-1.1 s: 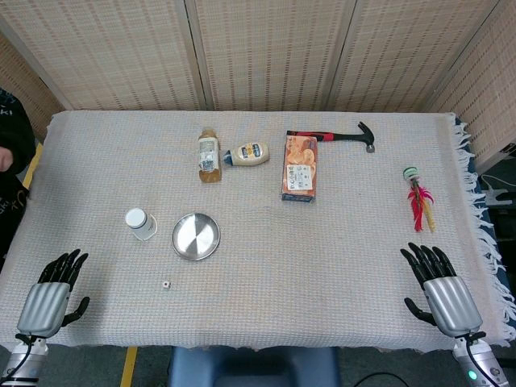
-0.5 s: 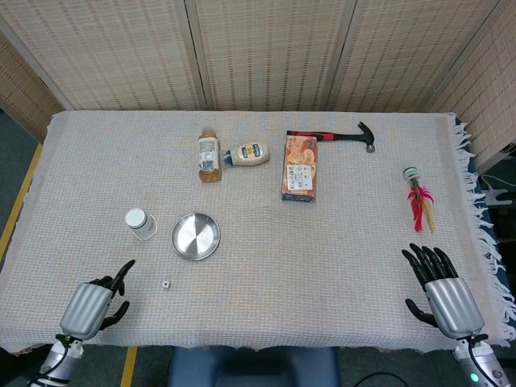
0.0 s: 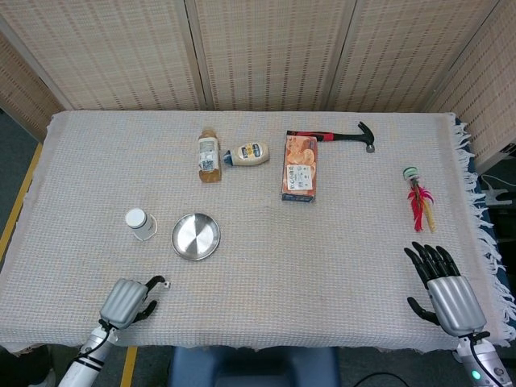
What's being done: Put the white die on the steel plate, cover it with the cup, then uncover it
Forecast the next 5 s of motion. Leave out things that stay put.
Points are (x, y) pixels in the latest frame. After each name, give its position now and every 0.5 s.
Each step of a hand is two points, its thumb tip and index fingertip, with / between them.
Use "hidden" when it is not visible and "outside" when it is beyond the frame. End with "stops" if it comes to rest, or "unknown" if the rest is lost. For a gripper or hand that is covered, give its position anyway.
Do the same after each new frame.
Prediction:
white die: (166, 285) (167, 286) (167, 287) (168, 275) (175, 253) (188, 235) (196, 233) stops
left robot hand: (155, 302)/(164, 281) (163, 297)/(170, 279) (167, 293)/(171, 281) (169, 281)/(172, 270) (176, 259)/(179, 248) (185, 242)/(191, 223) (186, 240)/(198, 205) (138, 234)/(144, 194) (135, 234)/(141, 205) (137, 232)/(142, 209) (143, 231)/(150, 208)

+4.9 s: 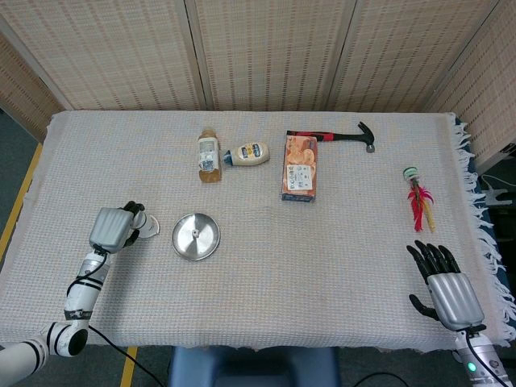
white paper cup: (144, 223) (177, 223) (200, 230) (193, 231) (188, 234) (187, 232) (184, 230) (184, 233) (173, 241) (139, 246) (131, 254)
left robot hand: (137, 231)/(143, 208) (169, 232)/(176, 209) (194, 238)/(203, 215) (187, 239)/(197, 216) (182, 241)/(192, 218) (184, 242)/(194, 218) (182, 242)/(192, 218) (178, 241)/(189, 218) (166, 250)/(177, 226) (131, 254)/(139, 230) (121, 264)/(127, 235)

